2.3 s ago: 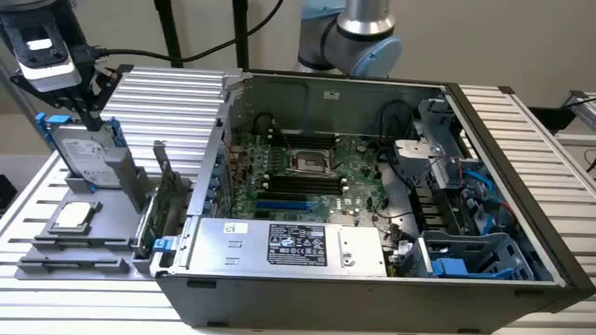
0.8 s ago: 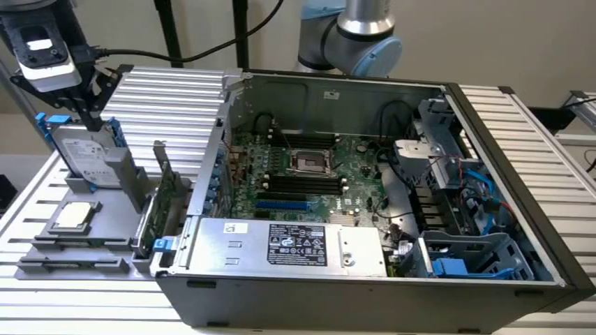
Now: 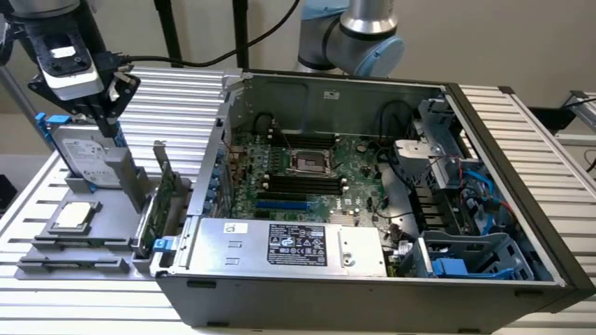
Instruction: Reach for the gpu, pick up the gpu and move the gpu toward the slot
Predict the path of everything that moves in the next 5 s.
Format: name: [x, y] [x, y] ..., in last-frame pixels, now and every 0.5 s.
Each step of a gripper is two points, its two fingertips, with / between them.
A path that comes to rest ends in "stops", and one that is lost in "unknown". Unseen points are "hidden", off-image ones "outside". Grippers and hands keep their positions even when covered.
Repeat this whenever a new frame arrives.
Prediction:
black two-finger gripper: [107, 137]/[114, 136] [112, 145]/[119, 144] [117, 153]/[123, 152] [122, 161]/[128, 160] [128, 169]/[134, 168] [132, 175]/[139, 174] [135, 176]/[142, 175] [135, 176]/[142, 175] [135, 176]/[142, 175] [128, 176]/[146, 175] [123, 178]/[150, 176]

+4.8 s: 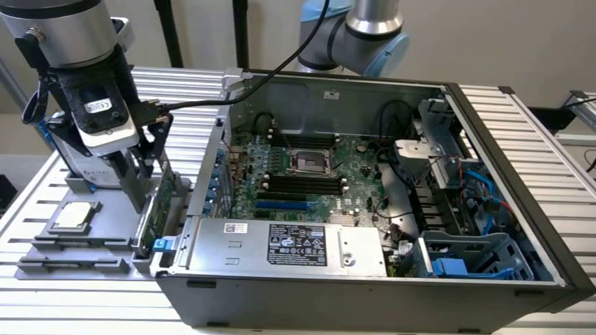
black two-finger gripper: [123, 177]/[149, 175] [123, 180]/[151, 178] [125, 184]/[154, 182] [128, 189]/[156, 187] [131, 194]/[159, 192] [134, 198]/[161, 196] [136, 201]/[162, 199] [137, 205]/[163, 203] [139, 208]/[164, 206] stops

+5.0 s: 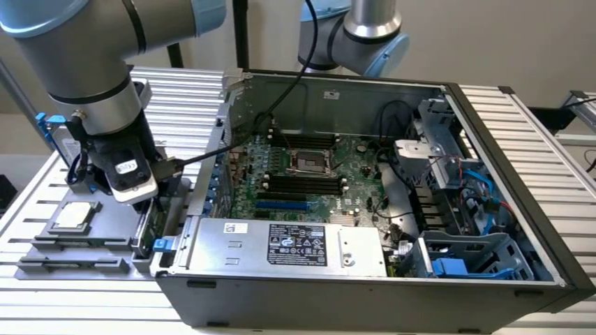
green graphics card: [155, 207] [155, 207] [155, 207] [155, 207] [155, 207] [155, 206] [154, 206] [153, 205] [153, 205] [148, 199] [144, 194]
black two-finger gripper: [141, 211]/[166, 210] [141, 212]/[166, 210] [141, 212]/[166, 210] [142, 212]/[163, 211] [144, 212]/[161, 211] [144, 211]/[160, 210] [143, 210]/[159, 209] [142, 209]/[158, 208] [142, 207]/[157, 207] [138, 198]/[154, 197] [134, 189]/[150, 188]

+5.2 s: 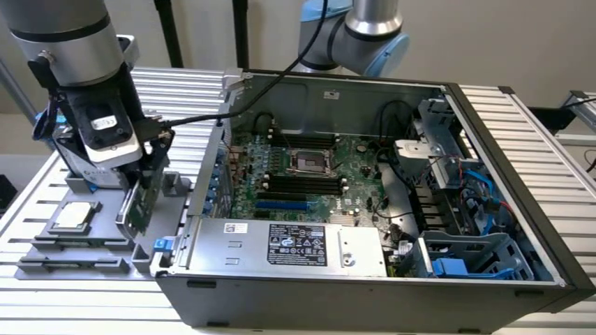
green graphics card: [143, 192] [139, 185] [136, 175] [136, 165] [145, 154] [159, 145] [175, 140] [191, 138] [208, 138] [227, 139] [247, 139]
black two-finger gripper: [132, 185]/[149, 184] [128, 175]/[145, 174] [124, 164]/[142, 163] [123, 151]/[141, 150] [131, 138]/[150, 137] [145, 126]/[165, 126] [164, 119]/[183, 119] [182, 117]/[201, 117] [200, 118]/[218, 118] [223, 119]/[239, 119] [241, 119]/[258, 120]

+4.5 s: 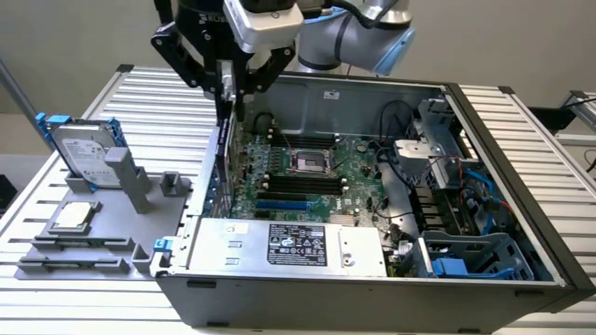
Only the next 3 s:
green graphics card: [227, 139] [247, 139] [264, 138] [282, 137] [299, 135] [316, 134] [329, 133]
black two-finger gripper: [223, 119]/[239, 119] [241, 119]/[258, 120] [258, 121]/[275, 121] [275, 122]/[292, 123] [293, 121]/[309, 122] [309, 120]/[325, 121] [322, 119]/[338, 120]

